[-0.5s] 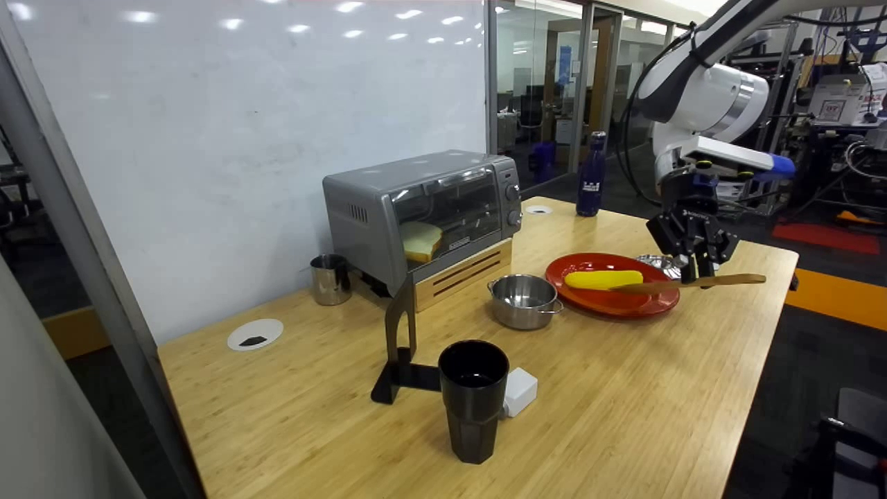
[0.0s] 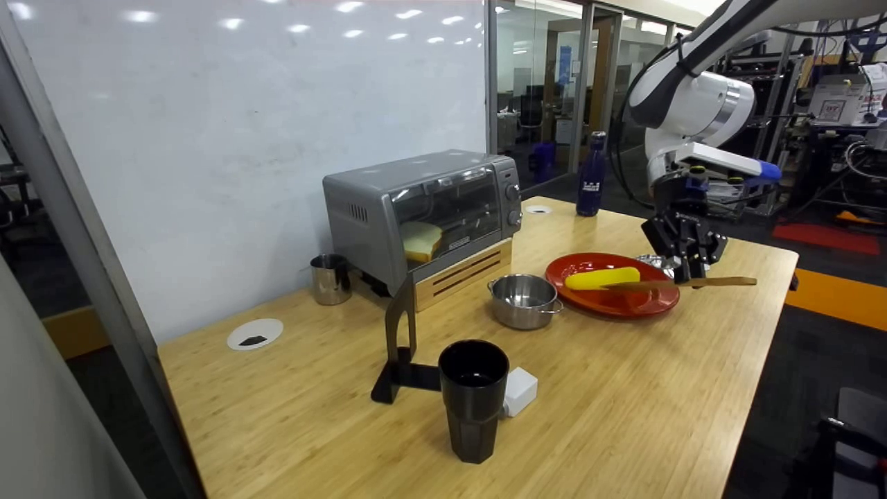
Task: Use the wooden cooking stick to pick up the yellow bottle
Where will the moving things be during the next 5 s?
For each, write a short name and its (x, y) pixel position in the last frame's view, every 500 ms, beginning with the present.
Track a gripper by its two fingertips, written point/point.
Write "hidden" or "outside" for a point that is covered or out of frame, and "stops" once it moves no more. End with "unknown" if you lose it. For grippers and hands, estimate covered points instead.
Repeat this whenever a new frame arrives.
yellow corn-shaped bottle: (603, 279) (601, 275) (599, 272) (597, 271) (595, 270) (593, 268) (589, 267) (586, 264) (584, 262) (583, 262) (578, 257)
wooden slotted spatula: (676, 284) (674, 283) (671, 282) (673, 280) (675, 279) (673, 277) (667, 275) (665, 275) (664, 274) (660, 276) (645, 278)
gripper: (699, 288)/(685, 285) (693, 289)/(681, 286) (697, 285)/(685, 283) (705, 282)/(694, 281) (712, 280)/(703, 282) (690, 278)/(684, 281) (704, 273)/(698, 275) (716, 269)/(710, 271) (698, 268)/(694, 271) (685, 278)/(681, 281) (667, 281)/(662, 286)

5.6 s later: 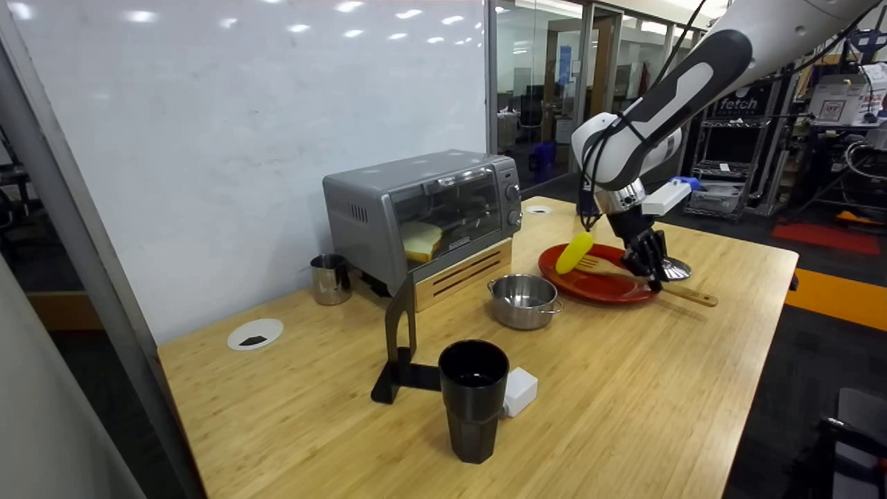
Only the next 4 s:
yellow corn-shaped bottle: (575, 252) (572, 250) (566, 245) (566, 241) (564, 229) (566, 216) (569, 206) (572, 197) (569, 193)
wooden slotted spatula: (639, 279) (635, 277) (630, 274) (631, 273) (633, 264) (642, 254) (655, 247) (671, 243) (674, 242)
gripper: (662, 283)/(657, 288) (659, 281)/(654, 287) (651, 281)/(647, 286) (653, 279)/(648, 284) (654, 269)/(650, 275) (665, 260)/(660, 266) (679, 253)/(675, 259) (696, 248)/(693, 254) (701, 247)/(698, 252)

